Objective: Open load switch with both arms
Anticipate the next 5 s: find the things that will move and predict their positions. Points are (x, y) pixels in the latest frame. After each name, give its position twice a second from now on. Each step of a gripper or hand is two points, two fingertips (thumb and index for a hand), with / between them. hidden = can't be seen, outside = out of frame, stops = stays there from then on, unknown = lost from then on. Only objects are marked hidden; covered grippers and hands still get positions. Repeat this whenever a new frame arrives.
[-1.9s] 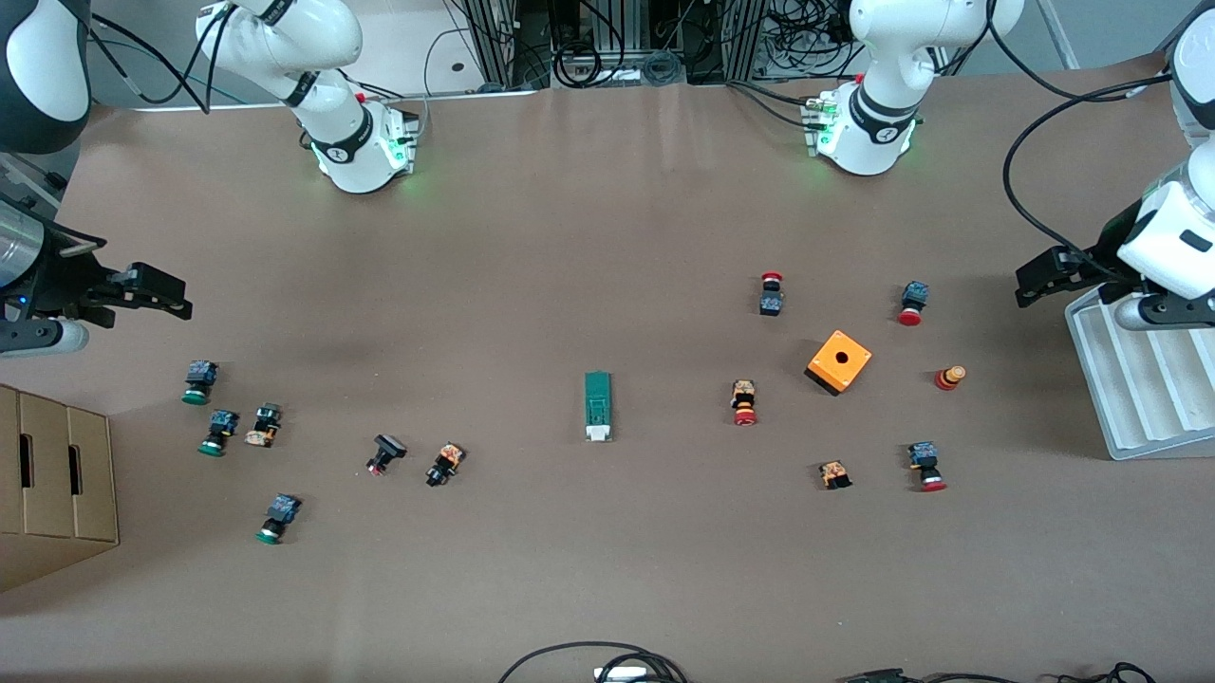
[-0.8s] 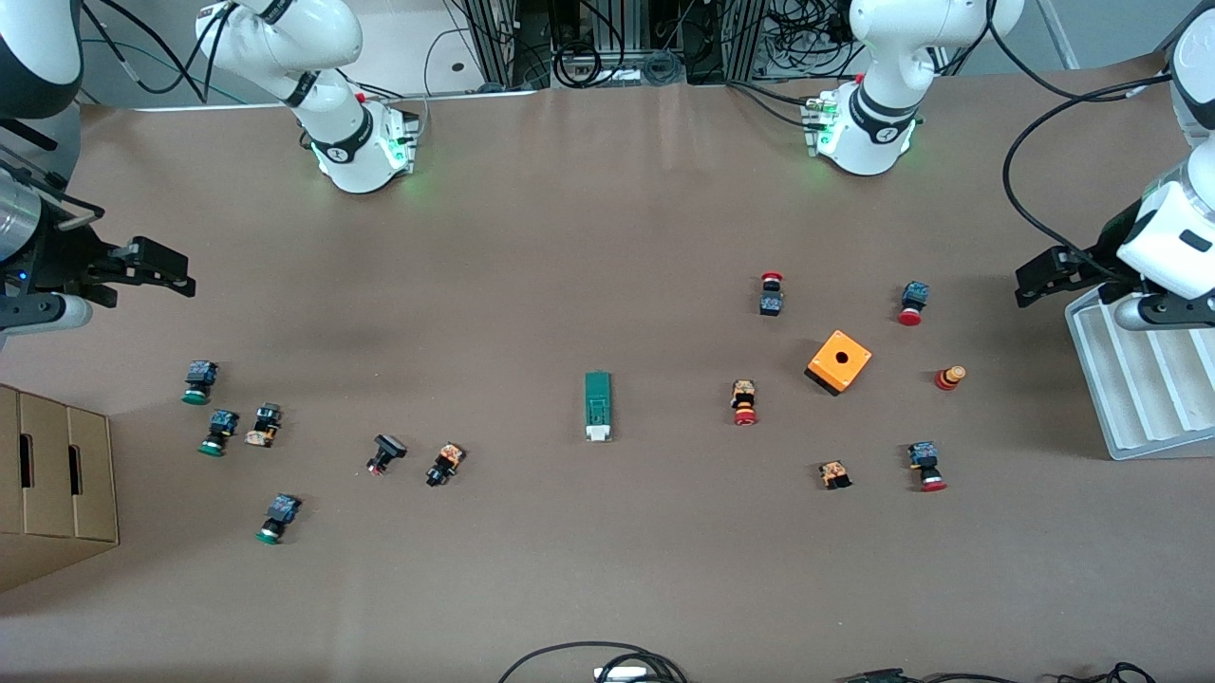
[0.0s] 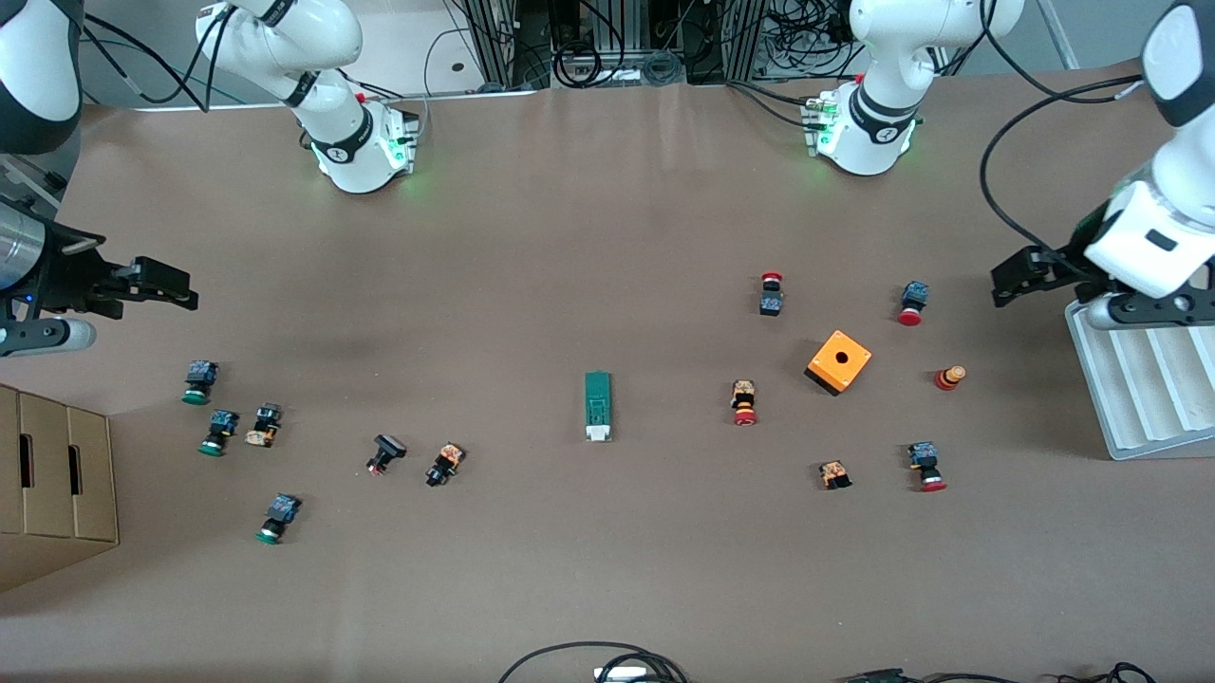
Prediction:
robot's left gripper: (997, 302)/(1073, 298) (910, 294)/(984, 285) (828, 284)/(898, 268) (737, 296)/(802, 274) (646, 307)/(705, 282) (598, 324)/(653, 302) (569, 344)/(623, 331) (564, 367)/(614, 360) (576, 382)/(622, 375) (575, 389)/(621, 383) (578, 391)/(612, 386)
robot's right gripper: (125, 313)/(194, 305) (106, 326)/(174, 321) (105, 329)/(172, 324) (103, 333)/(171, 328) (107, 335)/(174, 330) (108, 342)/(175, 334) (96, 348)/(162, 341) (107, 361)/(171, 352) (120, 376)/(182, 362) (178, 410)/(235, 395) (214, 425)/(271, 406)

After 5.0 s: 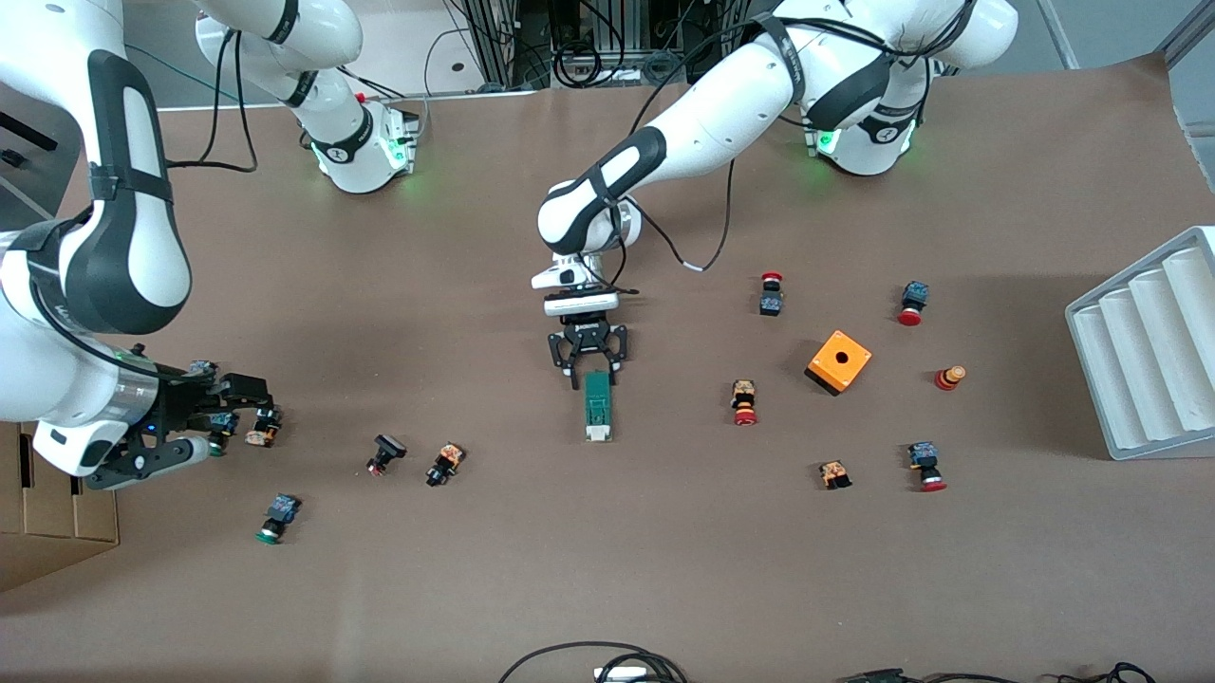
robot's right gripper: (212, 424)/(269, 405) (245, 438)/(301, 410) (338, 446)/(390, 404) (354, 459)/(399, 410) (386, 482)/(415, 426) (409, 499)/(433, 443) (444, 497)/(467, 442) (447, 510)/(471, 456) (468, 500)/(489, 447) (517, 475)/(530, 423) (549, 466)/(562, 416)

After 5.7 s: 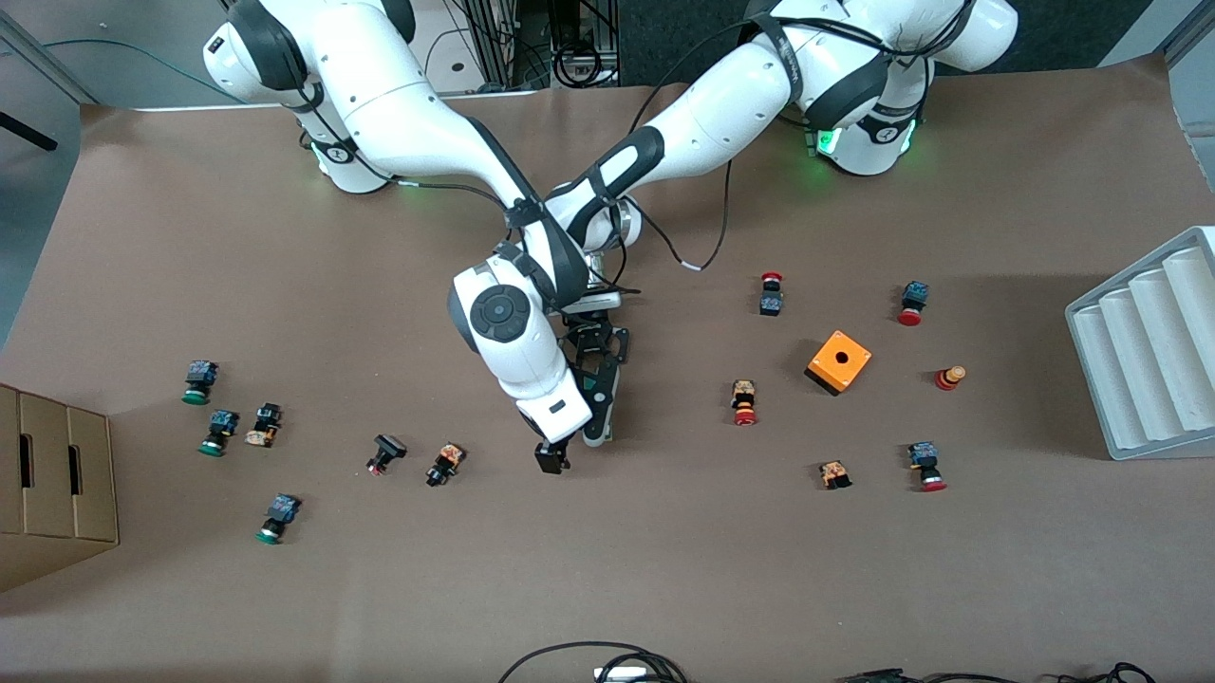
robot's right gripper: (566, 466)/(579, 416) (577, 459)/(587, 410) (583, 455)/(592, 407) (588, 453)/(597, 406) (591, 453)/(600, 406) (595, 449)/(604, 403) stops

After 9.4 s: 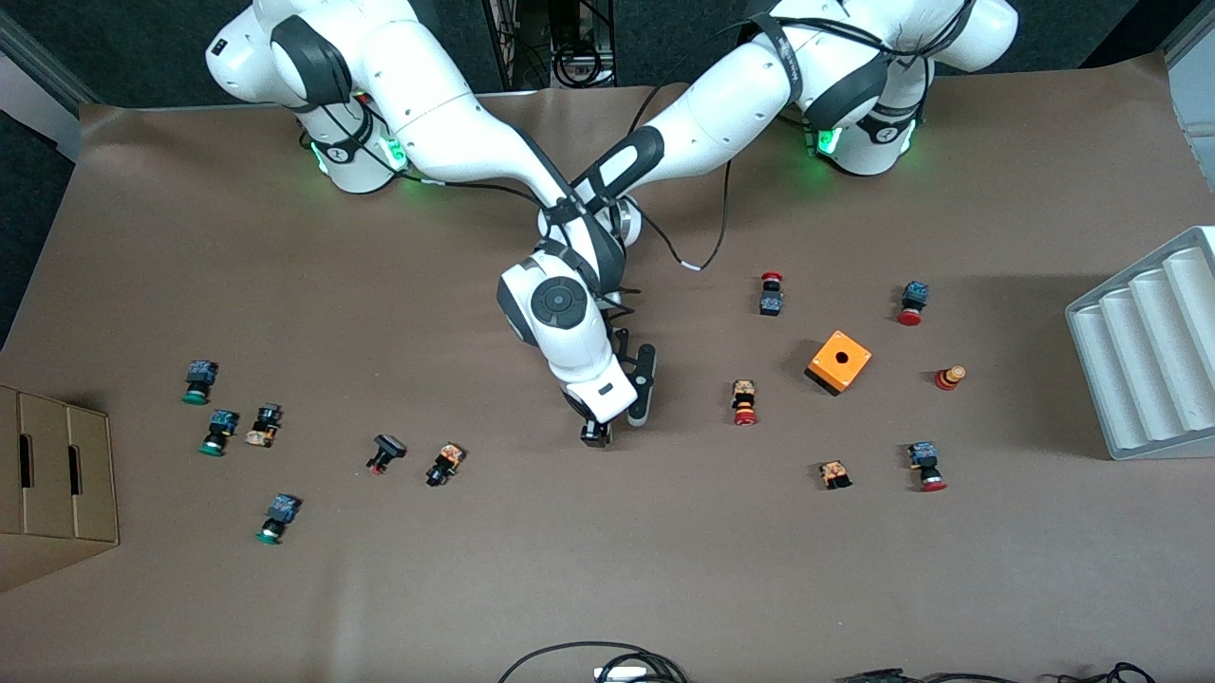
robot's right gripper: (605, 441)/(611, 410) (605, 440)/(610, 410) (601, 440)/(607, 410) (599, 439)/(605, 409) (595, 436)/(601, 406) (594, 435)/(600, 405) (592, 426)/(598, 396) (592, 422)/(597, 393) (591, 420)/(597, 390) stops

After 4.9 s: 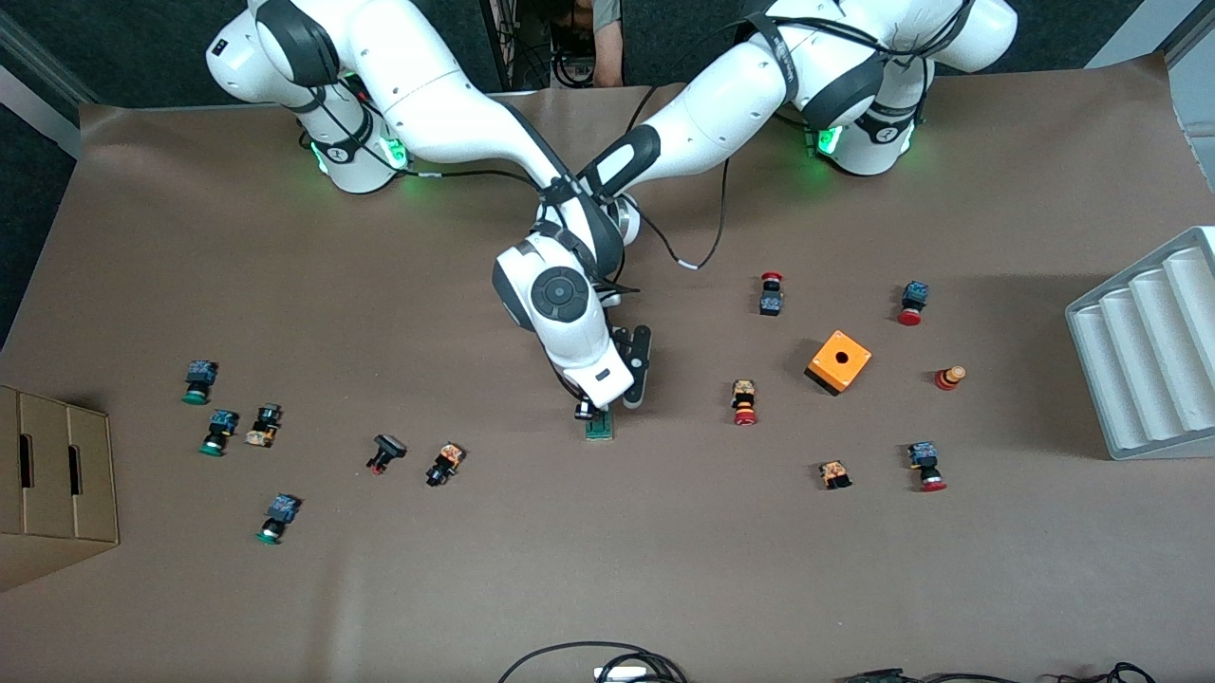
human hand: outside outside (617, 30)/(625, 40) outside outside (573, 11)/(579, 17) (484, 14)/(475, 28) (490, 10)/(461, 22) (491, 17)/(460, 26) (492, 27)/(460, 33) (494, 38)/(461, 46)
robot's right gripper: (597, 413)/(602, 385) (596, 410)/(601, 383) (595, 408)/(600, 381) (595, 405)/(600, 378) (594, 403)/(599, 376) (594, 401)/(598, 375) (593, 400)/(598, 374) (590, 393)/(594, 367) (591, 391)/(596, 366) stops

